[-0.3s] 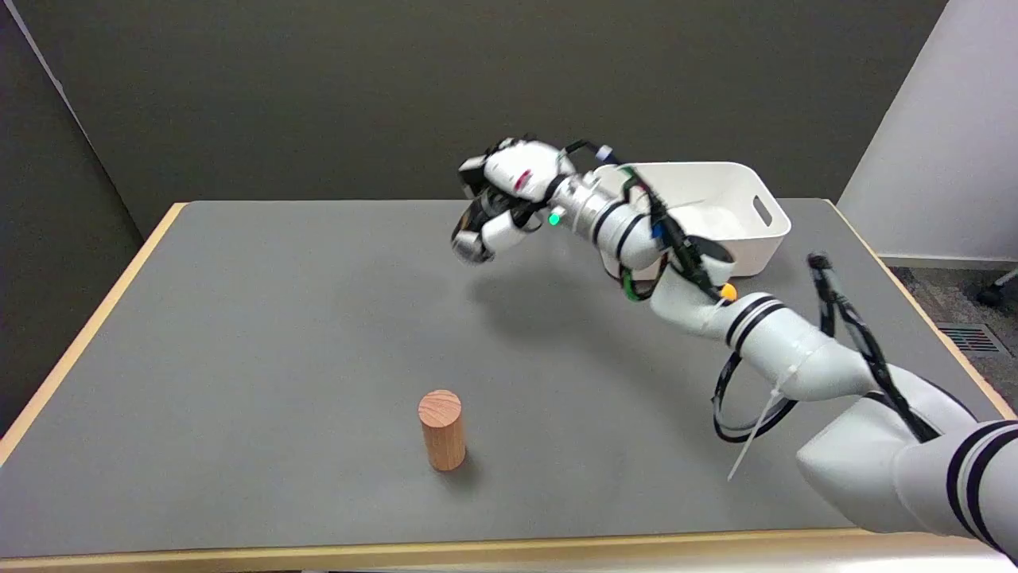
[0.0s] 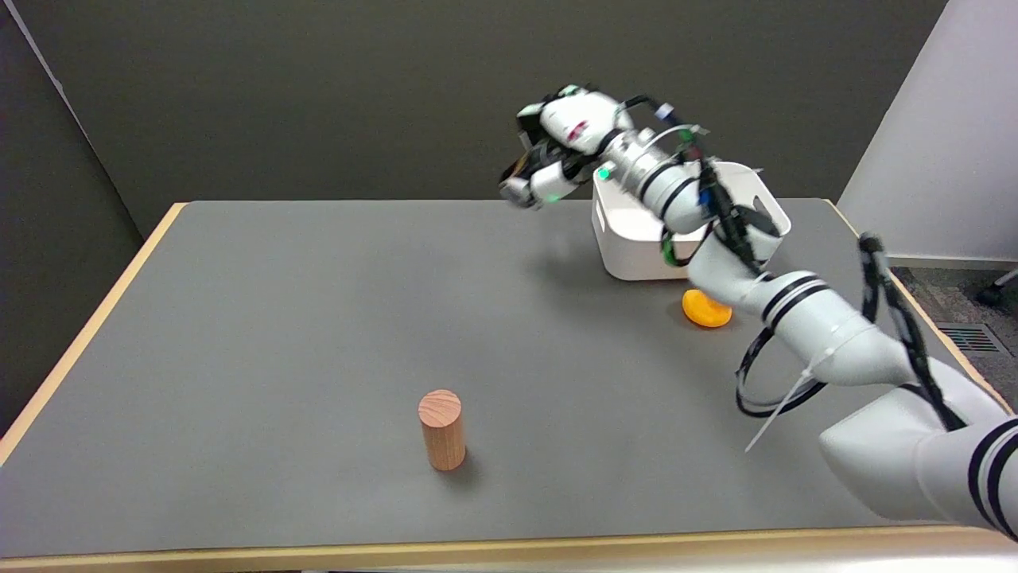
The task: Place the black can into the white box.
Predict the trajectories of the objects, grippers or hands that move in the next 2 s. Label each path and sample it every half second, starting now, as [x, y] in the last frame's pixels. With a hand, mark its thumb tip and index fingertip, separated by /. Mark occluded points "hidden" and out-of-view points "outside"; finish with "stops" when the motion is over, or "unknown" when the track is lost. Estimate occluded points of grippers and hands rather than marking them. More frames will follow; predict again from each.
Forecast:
black can: [533, 169] [640, 162] [708, 183] [720, 226] [730, 232]
white robot hand: [509, 188]/[528, 146] [615, 177]/[634, 140] [685, 182]/[698, 140] [681, 195]/[696, 137] [662, 189]/[690, 124]

